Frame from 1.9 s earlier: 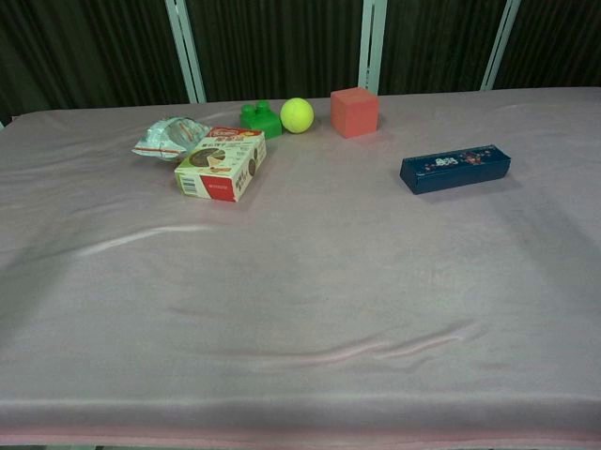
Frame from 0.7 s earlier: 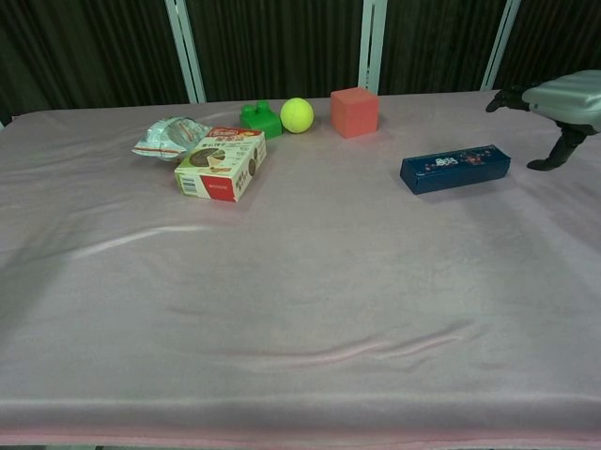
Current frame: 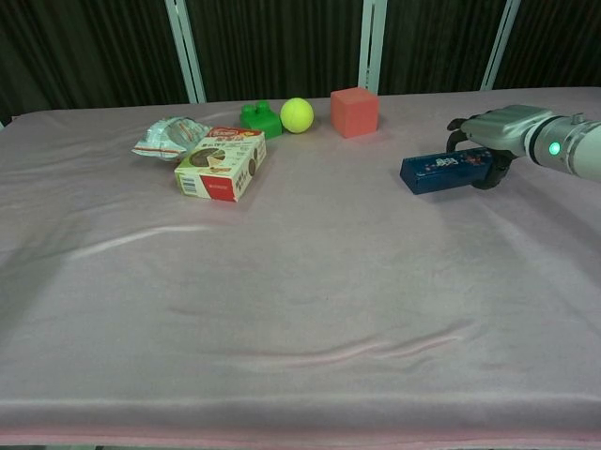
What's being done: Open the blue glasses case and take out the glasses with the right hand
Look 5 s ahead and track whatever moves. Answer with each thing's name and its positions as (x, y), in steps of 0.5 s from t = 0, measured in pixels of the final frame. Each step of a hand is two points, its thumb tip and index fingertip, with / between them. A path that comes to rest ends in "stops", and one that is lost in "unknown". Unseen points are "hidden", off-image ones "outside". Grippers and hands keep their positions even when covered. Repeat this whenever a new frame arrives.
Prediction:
blue glasses case: (455, 170) (445, 188) (471, 230) (479, 231) (479, 231) (479, 231) (478, 229) (475, 229) (472, 229) (458, 225) (438, 223)
right robot hand: (473, 184)/(450, 153) (464, 198)/(440, 171) (488, 236)/(460, 210) (507, 238)/(455, 192) (524, 227)/(485, 197) (519, 227)/(491, 202) (518, 223)/(490, 199) (516, 222)/(482, 195) (513, 219)/(485, 198) (494, 213)/(470, 195) (461, 196)/(451, 190)

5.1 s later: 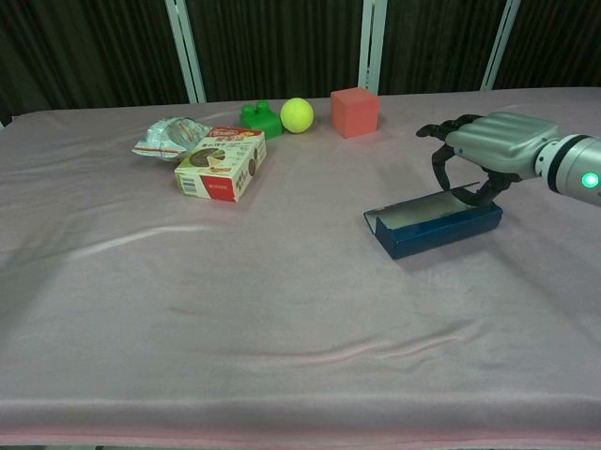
blue glasses case: (434, 222) (427, 221) (427, 221) (418, 224) (403, 234) (421, 252) (465, 270) (498, 260) (501, 252) stops
wire-frame glasses: hidden hidden hidden hidden hidden (446, 247) (475, 248) (482, 236) (480, 230) stops
right robot hand: (454, 192)/(447, 189) (432, 170)/(407, 141) (435, 196)/(407, 173) (425, 232)/(395, 212) (422, 268)/(388, 247) (501, 297)/(458, 277) (575, 287)/(532, 266) (564, 242)/(532, 228) (523, 217)/(500, 203) (492, 212)/(470, 197) (486, 213)/(470, 201)

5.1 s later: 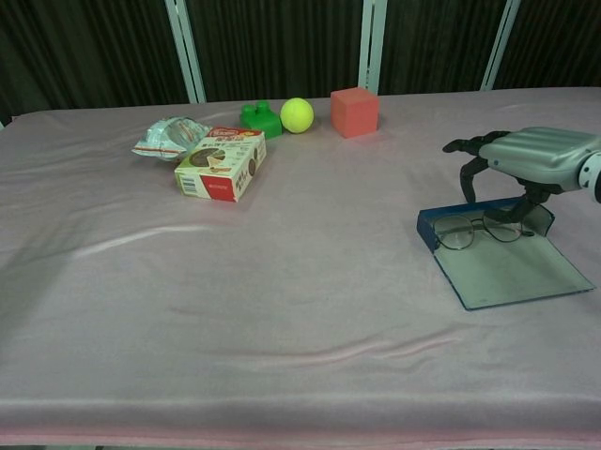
blue glasses case: (501, 252) (492, 245) (472, 231) (461, 223) (465, 193) (477, 175) (495, 174) (495, 181) stops
wire-frame glasses: (480, 230) (473, 222) (462, 224) (467, 249) (472, 227) (480, 233) stops
right robot hand: (485, 214)/(471, 202) (478, 205)/(465, 193) (464, 190)/(451, 177) (457, 185)/(445, 170) (466, 154)/(456, 139) (480, 137)/(470, 121) (498, 142)/(482, 117) (498, 156)/(475, 127) (505, 214)/(491, 202) (489, 228)/(480, 218) (482, 230)/(479, 225)

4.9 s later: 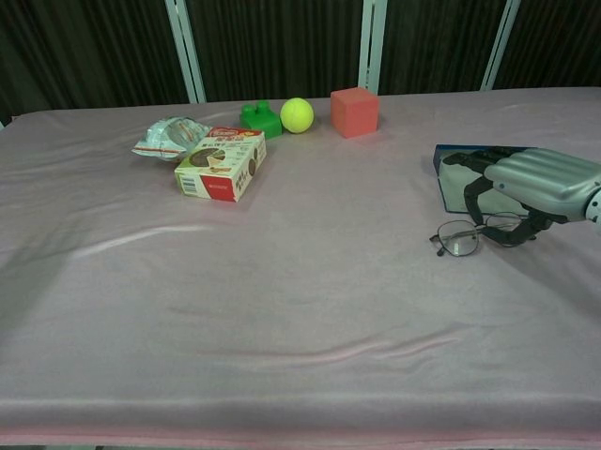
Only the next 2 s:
wire-frame glasses: (483, 234) (484, 236) (427, 233) (317, 243) (276, 246)
right robot hand: (482, 230)/(479, 224) (482, 232)/(481, 228) (425, 228)/(424, 223) (315, 236)/(316, 232) (277, 236)/(258, 203)

